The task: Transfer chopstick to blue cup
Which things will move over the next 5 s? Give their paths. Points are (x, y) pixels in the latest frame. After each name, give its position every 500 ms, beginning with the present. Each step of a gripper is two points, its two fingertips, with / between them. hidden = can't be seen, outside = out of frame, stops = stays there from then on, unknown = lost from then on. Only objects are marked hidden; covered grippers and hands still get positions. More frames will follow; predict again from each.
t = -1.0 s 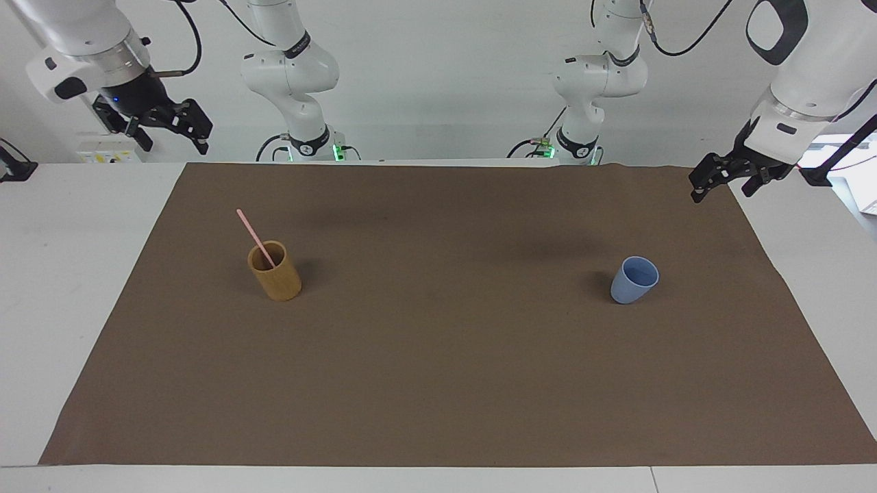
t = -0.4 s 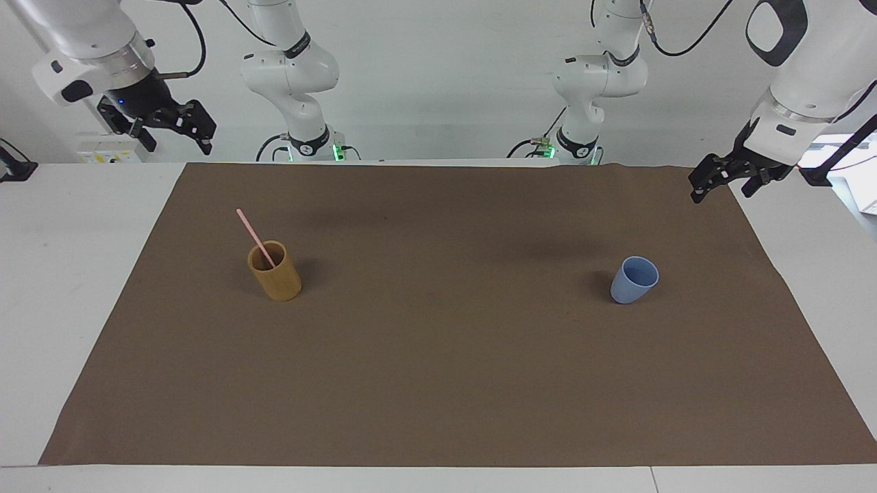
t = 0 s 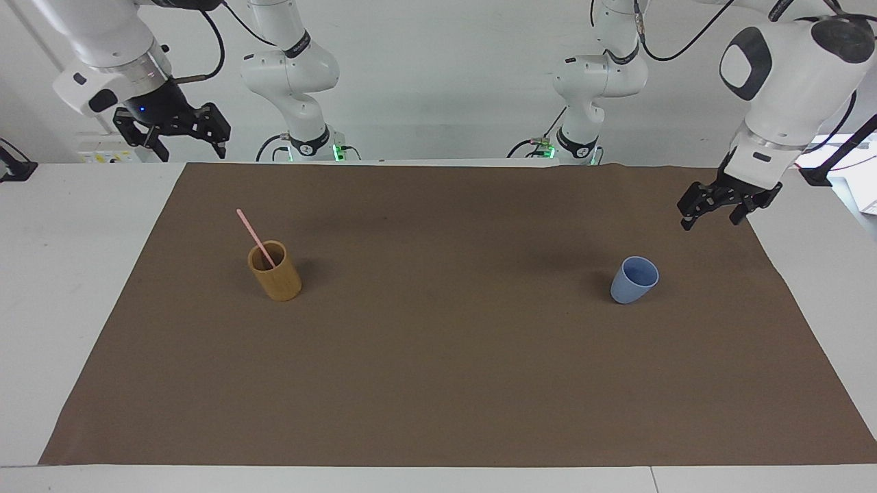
pink chopstick: (263, 249) (263, 249) (263, 249) (263, 249) (263, 249) (264, 249) (254, 232) (260, 190) (400, 200) (439, 204) (441, 211)
blue cup: (633, 279) (633, 279) (633, 279) (566, 286) (483, 275) (456, 266) stops
robot's left gripper: (685, 231)/(730, 225) (652, 261)/(691, 256) (648, 275)/(665, 272) (604, 281)/(605, 281) (490, 270)/(491, 269) (463, 257)/(471, 255) (463, 245)/(499, 235) (597, 230)/(637, 216) (703, 213)/(746, 204) (695, 214)/(739, 205) (695, 214)/(739, 205)
robot's right gripper: (171, 162)/(223, 157) (208, 217)/(252, 200) (236, 238)/(271, 224) (241, 233)/(269, 222) (244, 232)/(264, 223) (251, 229)/(257, 227) (239, 212)/(243, 211) (244, 158)/(249, 157) (392, 167)/(396, 166) (440, 172)/(443, 171) (435, 182)/(439, 181)

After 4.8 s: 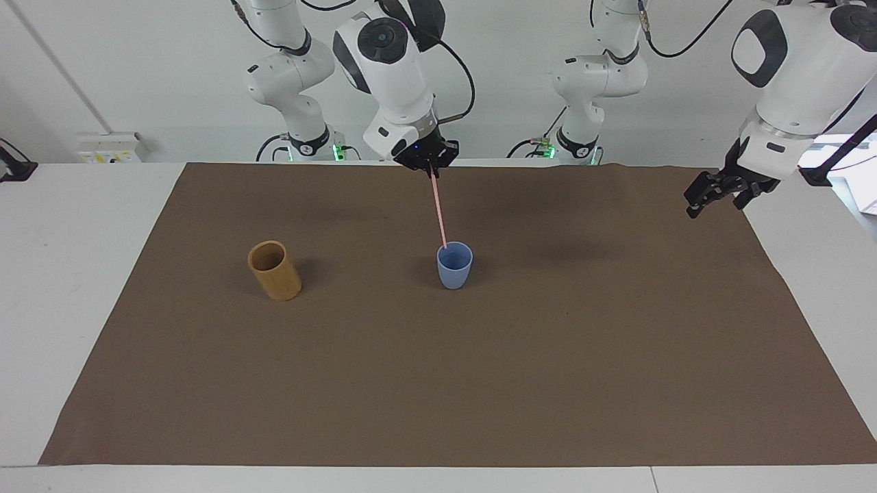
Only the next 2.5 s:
pink chopstick: (438, 207) (447, 220) (454, 240) stops
robot's right gripper: (433, 176)/(436, 176) (433, 187)/(444, 186) (370, 197)/(413, 196) (229, 178)/(280, 178) (147, 148)/(202, 147) (145, 149)/(200, 149)

